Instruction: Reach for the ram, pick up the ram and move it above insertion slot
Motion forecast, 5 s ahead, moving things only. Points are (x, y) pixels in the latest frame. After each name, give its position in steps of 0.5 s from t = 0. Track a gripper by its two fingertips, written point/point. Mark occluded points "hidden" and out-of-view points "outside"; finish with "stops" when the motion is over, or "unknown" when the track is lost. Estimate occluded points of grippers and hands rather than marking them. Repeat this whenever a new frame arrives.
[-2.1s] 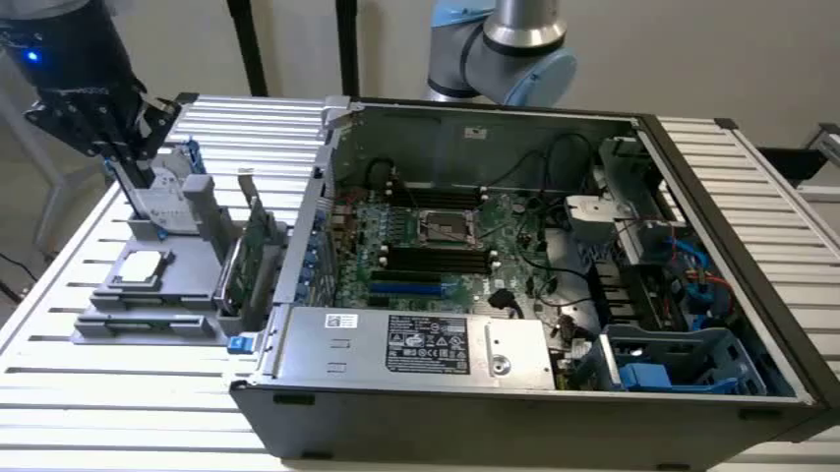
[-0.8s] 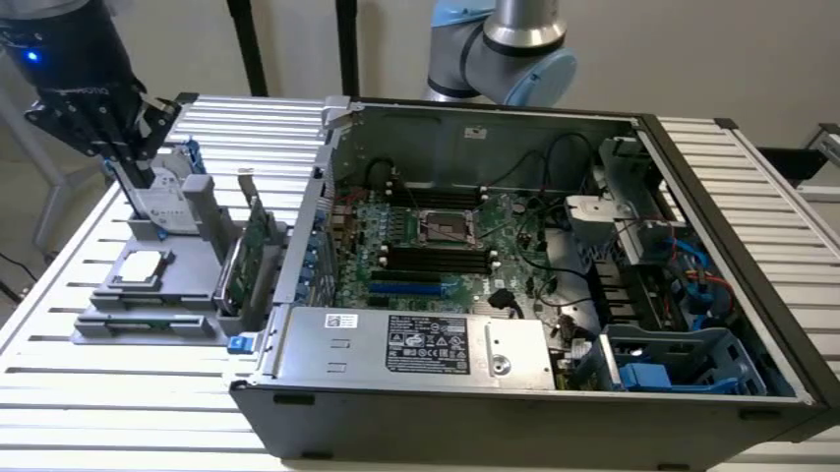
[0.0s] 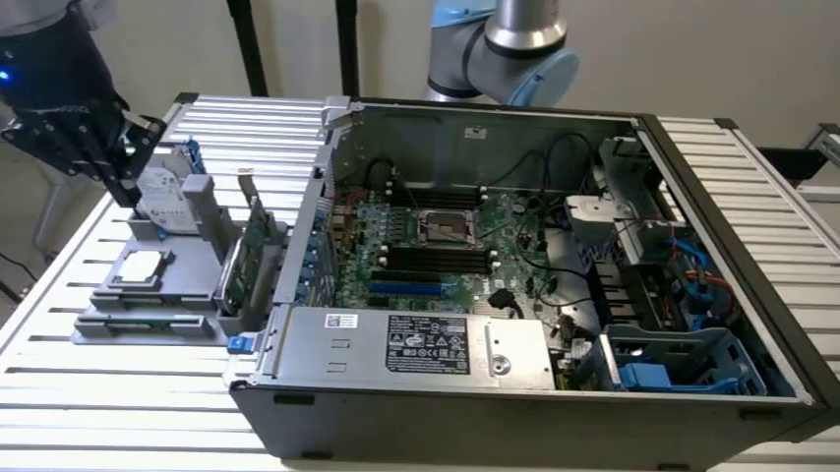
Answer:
gripper: (140, 197)/(139, 197) (129, 213)/(128, 213) (119, 230)/(118, 230) (117, 233)/(116, 233) stops

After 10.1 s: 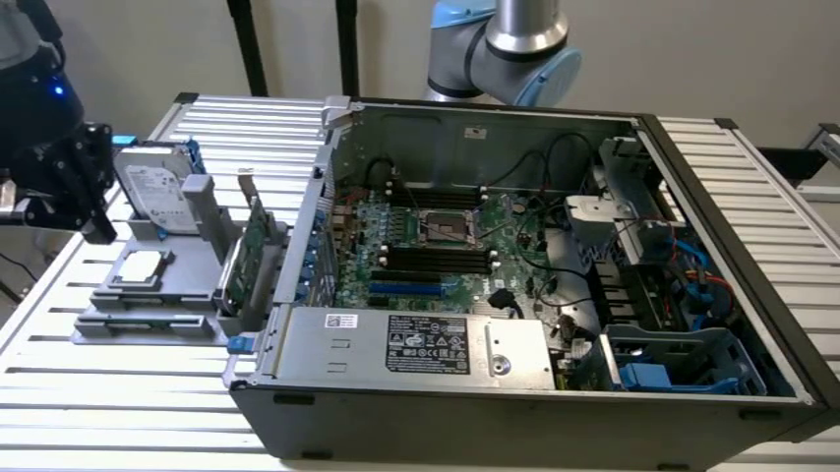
gripper: (107, 241)/(107, 241) (109, 243)/(108, 243) (109, 244)/(109, 244) (111, 239)/(106, 250) (114, 233)/(102, 259) (114, 239)/(102, 265) (110, 245)/(98, 271) (113, 251)/(100, 277) (117, 257)/(105, 283) (120, 263)/(109, 288) (124, 269)/(113, 294)

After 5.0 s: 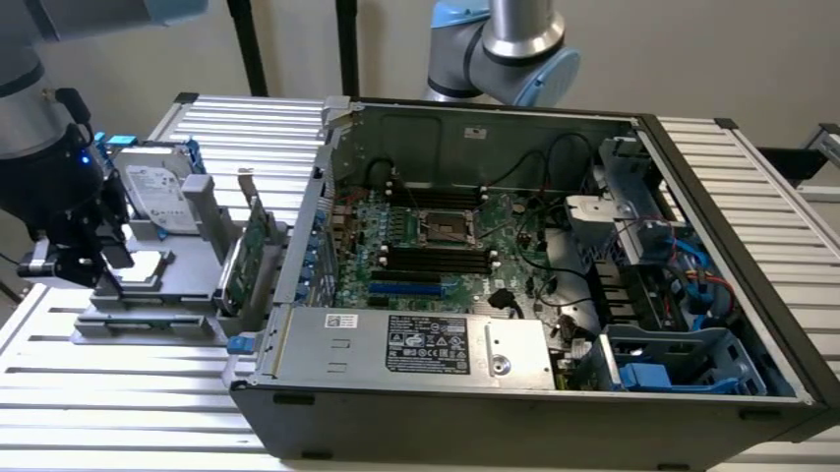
gripper: (124, 269)/(113, 294) (127, 275)/(116, 300) (131, 281)/(120, 307) (134, 288)/(123, 314) (138, 294)/(128, 320) (142, 300)/(132, 325) (146, 305)/(136, 331) (150, 309)/(140, 335) stops

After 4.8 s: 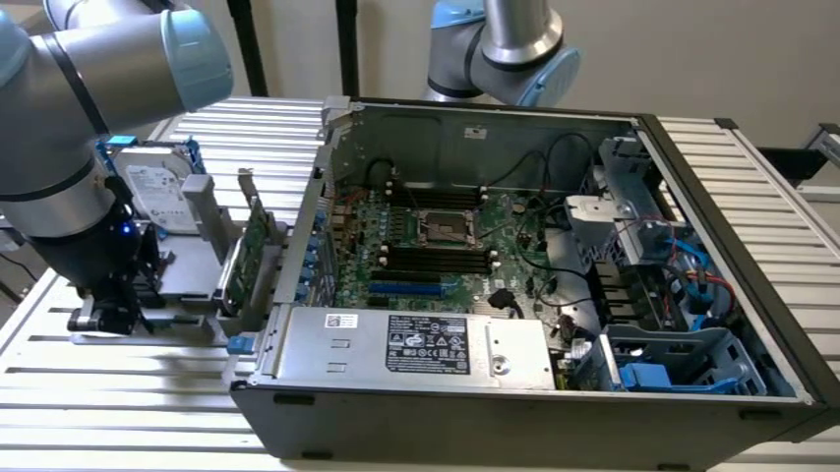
green RAM stick: (140, 325) (140, 325) (140, 325) (140, 325) (140, 325) (140, 324) (139, 322) (135, 316) (130, 309) (124, 298) (125, 285)
gripper: (155, 312)/(144, 337) (156, 314)/(146, 339) (155, 317)/(147, 336) (152, 324)/(150, 329) (152, 325)/(151, 328) (152, 325)/(151, 328) (151, 325)/(151, 327) (149, 321)/(148, 323) (144, 314)/(143, 316) (136, 302)/(135, 305) (132, 290)/(131, 292)

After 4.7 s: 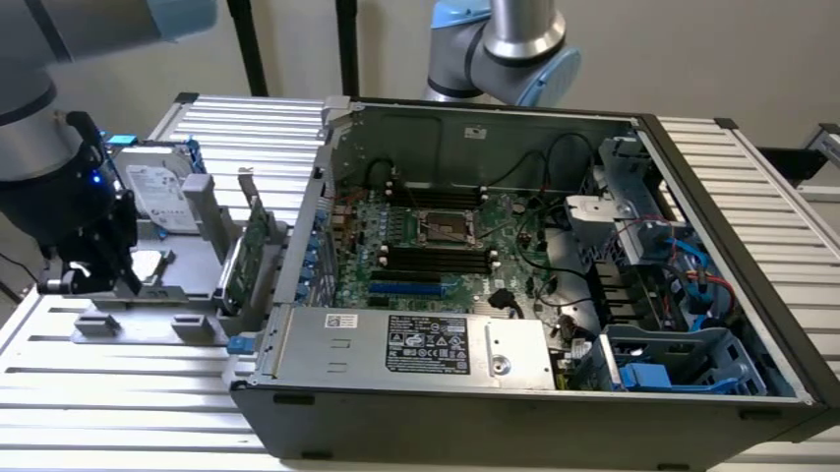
green RAM stick: (122, 294) (127, 280) (132, 266) (143, 252) (157, 237) (173, 221) (195, 212) (220, 208) (245, 204) (270, 200) (297, 199)
gripper: (133, 297)/(132, 300) (133, 284)/(132, 287) (139, 270)/(138, 273) (155, 256)/(154, 258) (172, 240)/(171, 242) (191, 222)/(190, 225) (212, 209)/(212, 211) (238, 202)/(237, 204) (266, 199)/(265, 202) (293, 197)/(293, 200) (320, 197)/(320, 199)

